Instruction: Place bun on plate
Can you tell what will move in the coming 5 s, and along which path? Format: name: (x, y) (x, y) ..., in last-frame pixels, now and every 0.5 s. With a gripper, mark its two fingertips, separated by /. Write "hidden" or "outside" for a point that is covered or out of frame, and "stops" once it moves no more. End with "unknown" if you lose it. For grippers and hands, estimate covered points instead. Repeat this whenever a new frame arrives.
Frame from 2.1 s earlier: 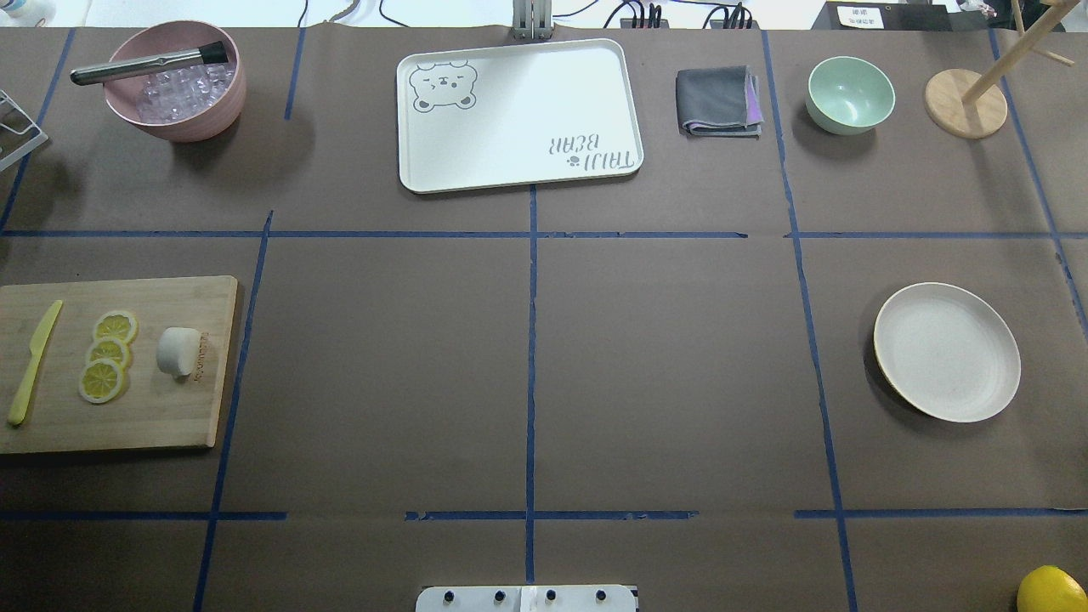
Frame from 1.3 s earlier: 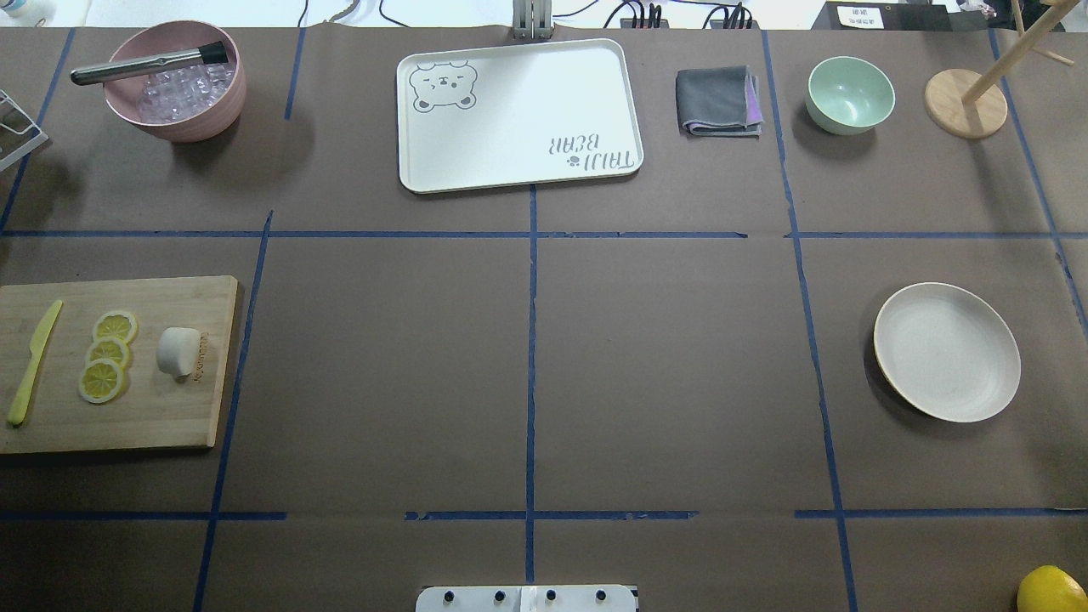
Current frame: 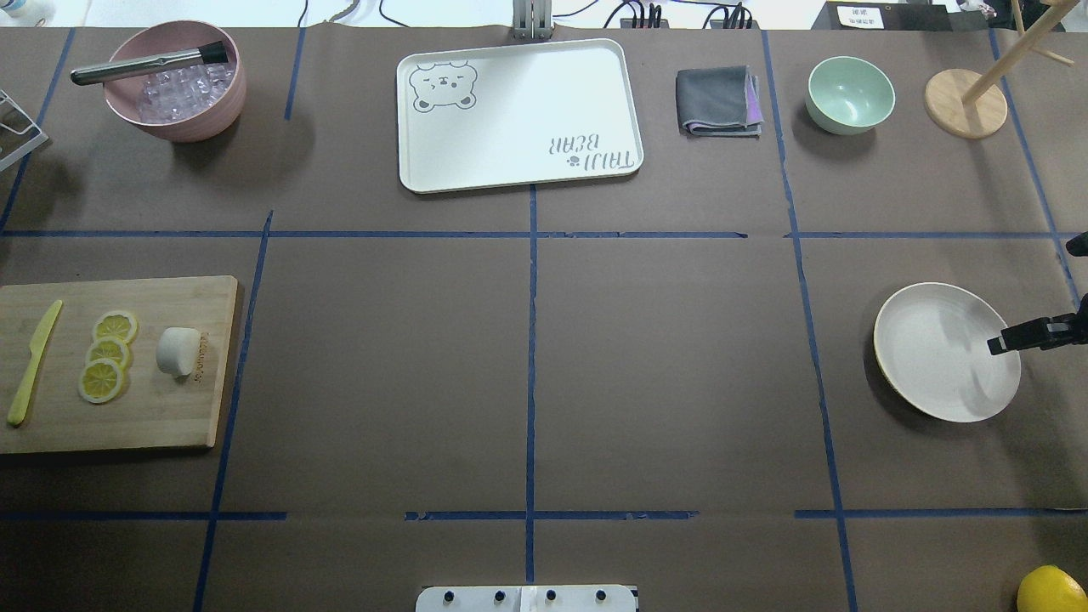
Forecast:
round cream plate: (947, 352) (947, 352) (923, 349) (896, 345) (742, 319) (593, 307) (532, 342) (529, 352) stops
robot's right gripper: (992, 346)/(1039, 342) (994, 358)/(1029, 355) (1003, 357)/(1008, 356) (967, 337)/(970, 337) (820, 298)/(822, 299) (654, 309)/(657, 309) (598, 349)/(601, 349) (590, 342)/(619, 347) (653, 264)/(718, 266) (881, 183)/(947, 171) outside

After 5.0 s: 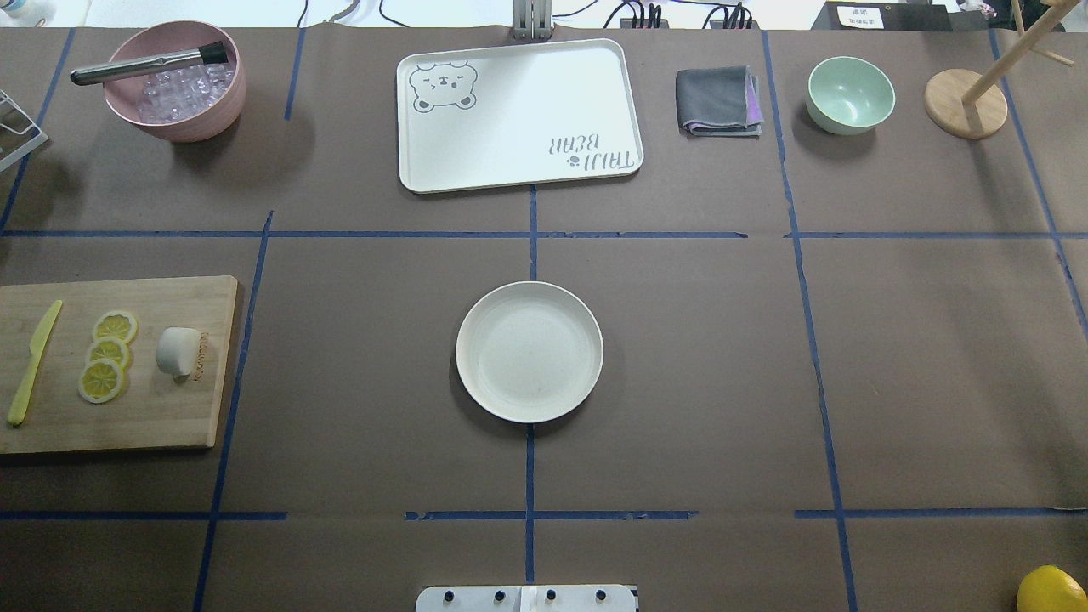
white bun: (179, 352) (179, 352) (179, 352) (179, 352) (178, 352) (181, 349) (216, 328) (336, 298) (466, 333) (517, 355) (529, 369)
robot's left gripper: outside outside/(22, 241) (96, 299)/(159, 303) (138, 337)/(201, 342) (146, 350)/(203, 355) (170, 355)/(190, 358) (212, 329)/(218, 330) (337, 298)/(343, 298) (471, 336)/(477, 336) (523, 372)/(536, 372) (511, 376)/(562, 373)

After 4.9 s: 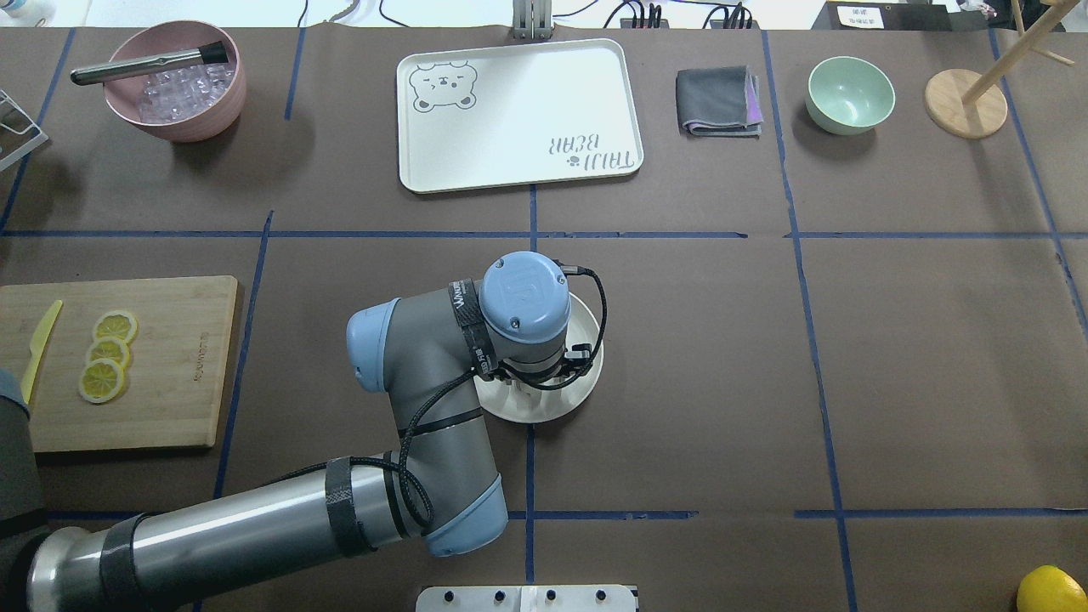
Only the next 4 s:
robot's left gripper: (513, 377)/(559, 375) (494, 349)/(560, 346) (327, 280)/(400, 288) (35, 212)/(105, 231) outside outside outside stops

